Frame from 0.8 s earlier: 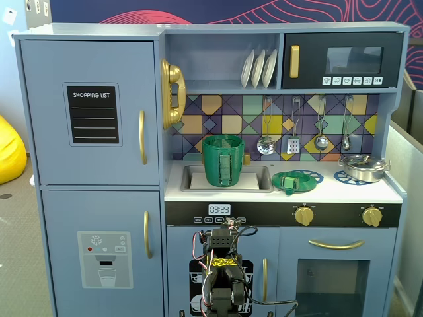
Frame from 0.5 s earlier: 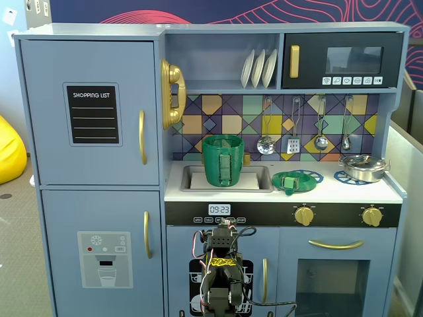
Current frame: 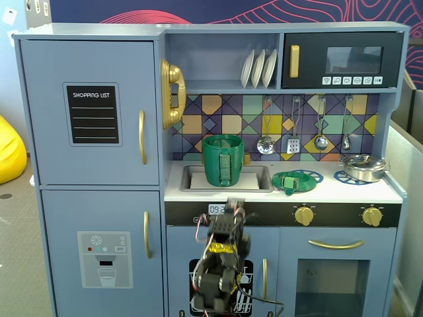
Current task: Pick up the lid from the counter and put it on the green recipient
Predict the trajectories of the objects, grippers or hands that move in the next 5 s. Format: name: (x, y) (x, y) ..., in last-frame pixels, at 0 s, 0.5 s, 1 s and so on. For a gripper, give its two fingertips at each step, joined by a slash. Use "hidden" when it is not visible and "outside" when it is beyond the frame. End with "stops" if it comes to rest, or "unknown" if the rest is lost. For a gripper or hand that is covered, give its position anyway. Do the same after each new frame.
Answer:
green plastic lid: (294, 182) (294, 182) (294, 182) (294, 182) (293, 178) (291, 169) (267, 155) (242, 141) (223, 131) (223, 135) (223, 139)
black robot gripper: (231, 221)/(242, 223) (263, 186)/(281, 190) (271, 184)/(288, 187) (279, 182)/(294, 184) (284, 177)/(298, 180) (283, 168)/(297, 171) (260, 154)/(274, 156) (238, 140)/(251, 140) (219, 129)/(233, 129) (219, 134)/(234, 134) (219, 138)/(234, 138)

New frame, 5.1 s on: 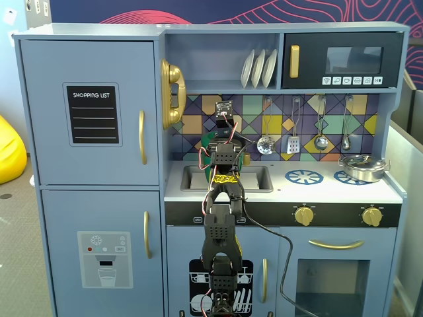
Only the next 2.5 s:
black robot gripper: (219, 139)/(235, 139) (216, 128)/(235, 128) (219, 169)/(237, 170) (221, 206)/(232, 207) (222, 236)/(229, 236) (222, 236)/(229, 236)

